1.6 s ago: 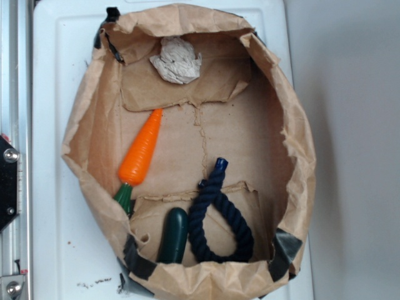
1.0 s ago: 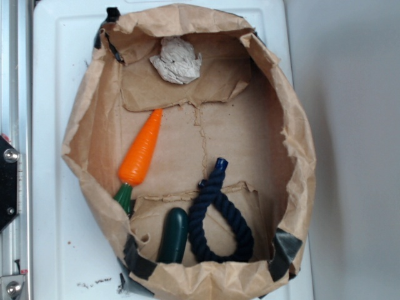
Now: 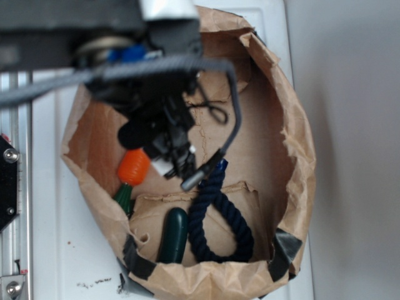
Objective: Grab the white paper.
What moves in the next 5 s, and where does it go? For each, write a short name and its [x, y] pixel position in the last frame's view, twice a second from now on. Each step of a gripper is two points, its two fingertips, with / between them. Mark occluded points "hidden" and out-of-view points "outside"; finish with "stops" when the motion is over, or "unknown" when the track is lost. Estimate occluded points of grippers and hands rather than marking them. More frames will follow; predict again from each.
crumpled white paper: hidden hidden hidden hidden hidden hidden hidden [177, 60] hidden [199, 58] [201, 57]
black robot gripper: [145, 91]/[182, 142] [147, 79]/[191, 126] [149, 68]/[200, 110] [149, 62]/[204, 95] [151, 63]/[205, 89] [156, 68]/[208, 92] [161, 69]/[211, 93] [167, 70]/[216, 94] [180, 69]/[229, 92] [190, 68]/[238, 89] [188, 70]/[235, 94]

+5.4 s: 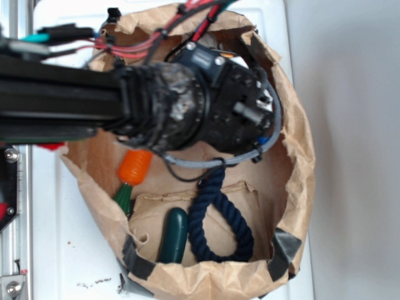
black robot gripper: [184, 70]/[231, 95] [175, 57]/[230, 73] [172, 55]/[228, 67] [170, 55]/[225, 65] [182, 60]/[236, 75] [184, 58]/[237, 70] [184, 58]/[238, 69] [179, 56]/[234, 65] [174, 53]/[230, 61] [170, 53]/[226, 62] [173, 50]/[228, 60]

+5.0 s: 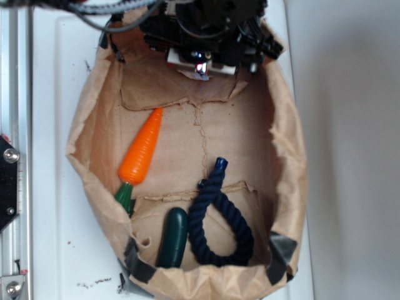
crumpled white paper: [196, 58] [196, 58] [196, 58] hidden hidden hidden hidden hidden hidden [211, 80] [219, 102]
black robot gripper: [173, 50]/[228, 60] [168, 53]/[224, 58] [172, 53]/[225, 57] [174, 57]/[219, 64] [176, 58]/[216, 67] [178, 59]/[212, 69] [179, 62]/[211, 74] [181, 65]/[213, 78] [188, 64]/[217, 82] [198, 68]/[222, 93] [209, 86]/[227, 118]

